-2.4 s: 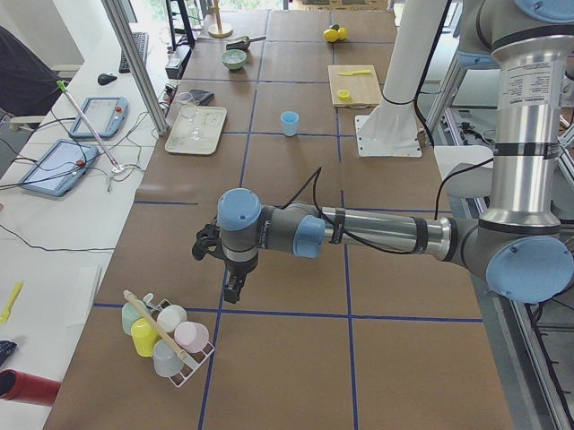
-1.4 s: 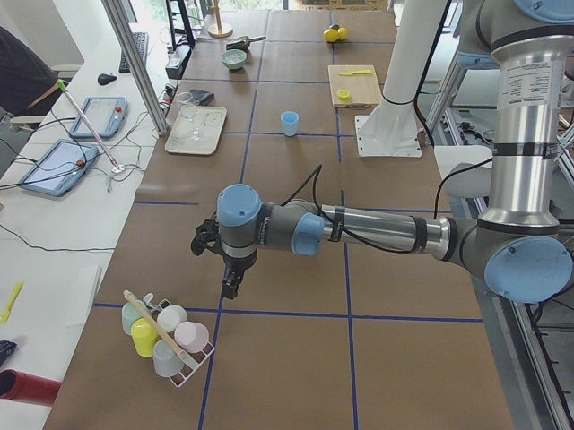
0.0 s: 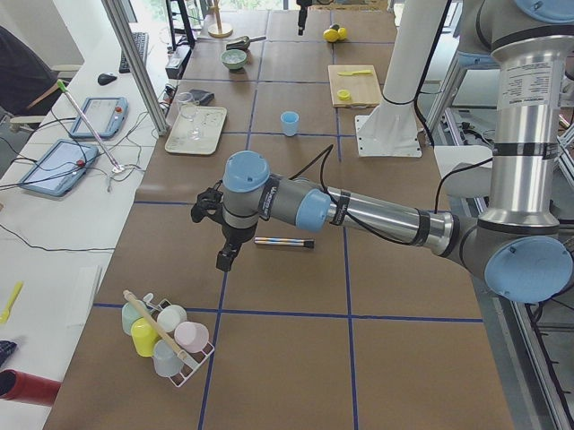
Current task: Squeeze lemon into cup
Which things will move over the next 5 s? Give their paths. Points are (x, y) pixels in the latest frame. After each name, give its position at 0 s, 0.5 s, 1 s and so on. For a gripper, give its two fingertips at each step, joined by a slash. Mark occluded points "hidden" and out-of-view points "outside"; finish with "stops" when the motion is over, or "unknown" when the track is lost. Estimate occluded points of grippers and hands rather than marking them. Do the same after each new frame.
robot's left gripper: (227, 268)/(243, 242) (226, 263)/(243, 237) (224, 259)/(242, 233) (223, 254)/(241, 229) (224, 255)/(241, 230) (224, 256)/(242, 231) (225, 257)/(242, 232) (224, 256)/(242, 230) stops
robot's right gripper: (300, 37)/(302, 32) (318, 65)/(320, 58) (340, 86)/(340, 77) (344, 96)/(344, 87) (346, 99)/(345, 89) (348, 102)/(347, 92) (346, 102)/(345, 92) (345, 102)/(344, 91) (343, 101)/(342, 91) (341, 99)/(341, 93) (339, 96)/(339, 91)

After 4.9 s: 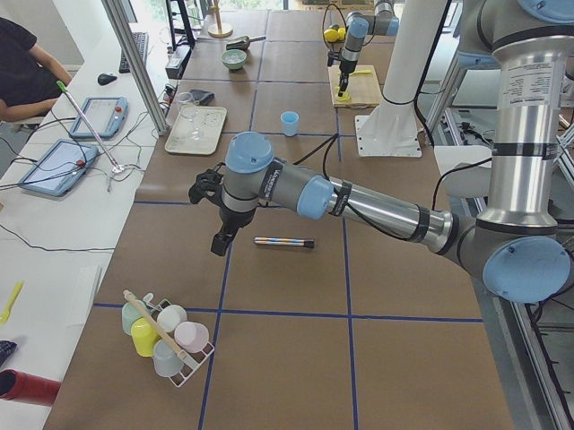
yellow lemon slice: (341, 91) (339, 83) (330, 82) (316, 86) (297, 95) (279, 103) (287, 110) hidden hidden hidden hidden
robot's left gripper: (221, 253)/(239, 228) (221, 253)/(239, 227) (222, 254)/(240, 229) (222, 256)/(240, 231) (222, 260)/(239, 234) (222, 259)/(239, 233) (222, 260)/(239, 234) (222, 260)/(239, 234) (222, 261)/(239, 235) (222, 259)/(238, 233) (234, 242)/(247, 218)
robot's right gripper: (339, 97)/(339, 92) (339, 90)/(339, 87) (333, 88)/(334, 85) (310, 90)/(311, 86) (286, 97)/(287, 93) (275, 110)/(277, 105) (284, 117)/(286, 112) (289, 118)/(291, 112) (288, 118)/(292, 108) (282, 110)/(287, 99) (272, 84)/(275, 73)

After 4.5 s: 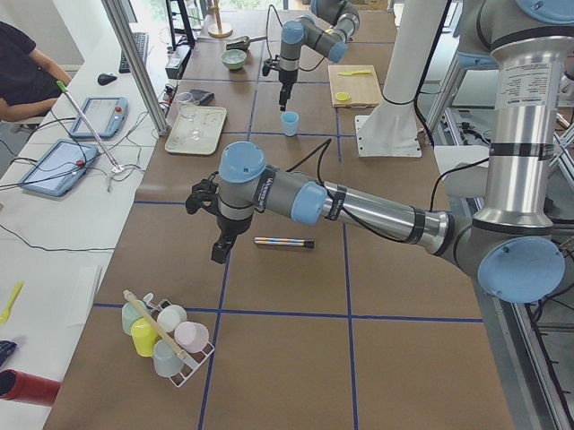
steel muddler with black tip: (284, 242) (284, 242) (284, 242) (284, 242) (284, 242) (284, 242) (284, 242) (284, 242) (284, 242) (284, 242) (280, 231)
robot's left gripper: (222, 260)/(238, 233) (234, 243)/(247, 218) (251, 229)/(260, 206) (267, 224)/(274, 203) (263, 242)/(269, 221) (264, 253)/(269, 232) (263, 253)/(268, 233) (263, 252)/(268, 232) (264, 252)/(269, 233) (265, 251)/(269, 236) (267, 247)/(269, 240)
robot's right gripper: (283, 111)/(287, 100) (273, 85)/(275, 74) (263, 58)/(263, 47) (260, 35)/(259, 27) (261, 22)/(260, 15) stops

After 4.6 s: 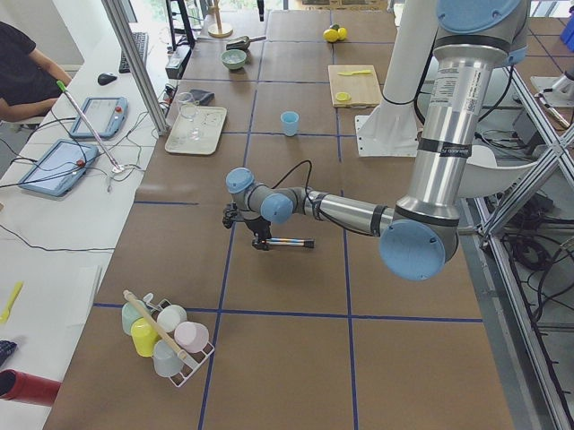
steel muddler with black tip: (284, 242) (278, 227) (272, 213) (259, 181) (245, 133) (248, 108) (255, 89) (262, 72) (269, 73) (275, 81) (281, 88)
robot's left gripper: (266, 250)/(269, 237) (267, 246)/(269, 240) (262, 226)/(264, 220) (238, 177)/(241, 173) (230, 130)/(231, 126) (235, 101)/(237, 96) (241, 73)/(243, 68) (252, 60)/(255, 54) (265, 68)/(268, 63) (271, 77)/(273, 72) (277, 79)/(280, 75)
robot's right gripper: (262, 23)/(261, 17) (262, 23)/(261, 16) (262, 22)/(261, 15) (261, 18)/(261, 11) (261, 15)/(261, 9) (263, 15)/(263, 8) (264, 14)/(264, 8) (265, 13)/(265, 7) (265, 11)/(266, 4) stops

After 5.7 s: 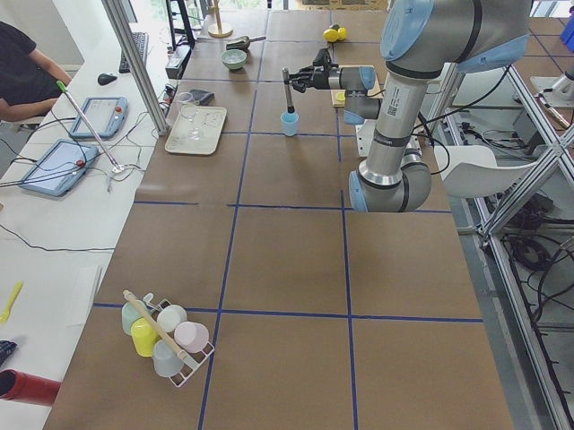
steel muddler with black tip: (288, 91) (288, 95) (288, 98) (288, 102) (288, 107) (287, 101) (280, 94) (271, 88) (261, 82) (255, 99) (252, 122)
robot's left gripper: (284, 82)/(287, 78) (284, 85)/(286, 81) (284, 87)/(286, 83) (284, 92)/(286, 88) (283, 99)/(286, 95) (284, 90)/(287, 86) (278, 77)/(281, 73) (267, 62)/(271, 58) (256, 68)/(262, 65) (246, 82)/(252, 80) (243, 110)/(249, 108)
robot's right gripper: (270, 10)/(270, 4) (269, 10)/(270, 3) (269, 10)/(269, 3) (269, 10)/(269, 3) (269, 9)/(269, 3) (269, 9)/(269, 3) (269, 9)/(270, 3) (270, 9)/(271, 3) (275, 10)/(275, 4) (281, 11)/(281, 4) (282, 11)/(282, 5)

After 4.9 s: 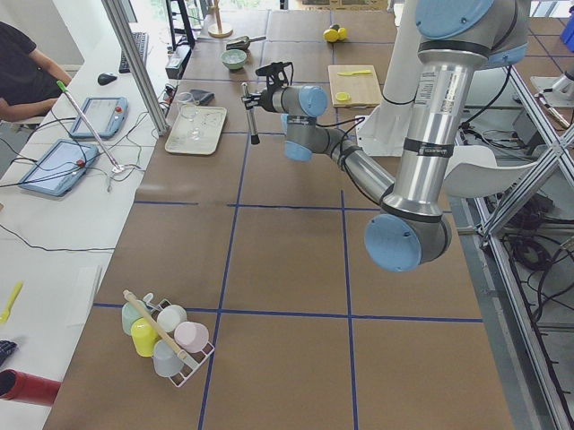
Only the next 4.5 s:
steel muddler with black tip: (250, 114) (258, 153) (263, 185) (263, 201) (268, 220) (272, 231) (277, 235) (282, 238) stops
robot's left gripper: (243, 101)/(249, 99) (250, 148)/(257, 145) (246, 179)/(251, 173) (244, 197)/(247, 191) (246, 227)/(248, 220) (260, 232)/(261, 226) (266, 236)/(267, 230) (265, 242)/(266, 236) (264, 246)/(267, 231) (250, 235)/(254, 215)

